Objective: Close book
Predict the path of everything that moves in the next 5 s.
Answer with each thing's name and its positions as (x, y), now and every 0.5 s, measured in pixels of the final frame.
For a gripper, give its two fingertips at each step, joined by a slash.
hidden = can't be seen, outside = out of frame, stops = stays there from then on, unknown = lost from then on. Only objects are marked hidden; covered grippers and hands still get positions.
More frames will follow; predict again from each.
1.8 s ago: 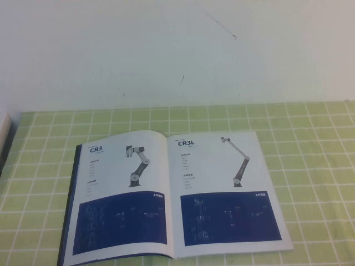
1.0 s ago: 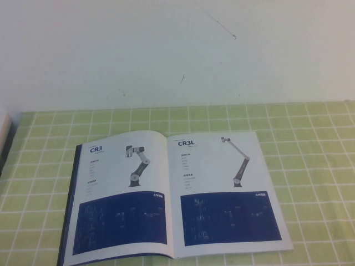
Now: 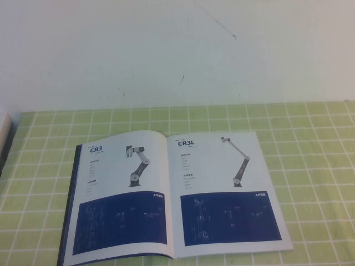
left gripper: outside outside outside outside (65, 224)/(65, 234) (81, 223)/(81, 232) (104, 200)/(104, 207) (96, 172)/(96, 180) (71, 190)/(68, 193) (67, 199)/(63, 201) (78, 200)/(74, 202)
right gripper: outside outside outside outside outside (303, 174)/(306, 184) (277, 207)/(282, 214) (258, 227)/(264, 233) (256, 226)/(263, 231) stops

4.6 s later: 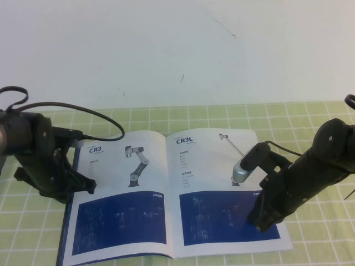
dark blue robot catalog book: (173, 196) (173, 195) (173, 195) (174, 191) (174, 189) (173, 192) (172, 193) (172, 194) (185, 192) (207, 190) (229, 187)
left gripper: (68, 200)/(63, 202) (81, 200)/(76, 202) (94, 201)/(89, 203) (141, 187)/(138, 191) (154, 159)/(152, 165) (101, 169)/(97, 172) (65, 174)/(60, 176) (59, 185)/(54, 186) (75, 179)/(70, 182) (99, 154)/(95, 160) (123, 128)/(119, 138)
right gripper: (256, 226)/(262, 231) (255, 225)/(261, 230) (254, 225)/(260, 230) (252, 224)/(258, 229) (264, 215)/(271, 221) (257, 189)/(262, 195) (244, 196)/(250, 201) (243, 209)/(249, 215) (260, 196)/(267, 201) (287, 173)/(296, 179) (315, 150)/(326, 156)

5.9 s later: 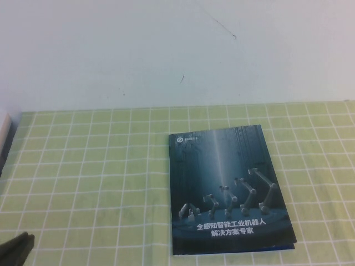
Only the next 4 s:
left gripper: (30, 234)/(34, 241) (27, 232)/(32, 238) (34, 237)/(39, 246) outside outside outside outside outside outside

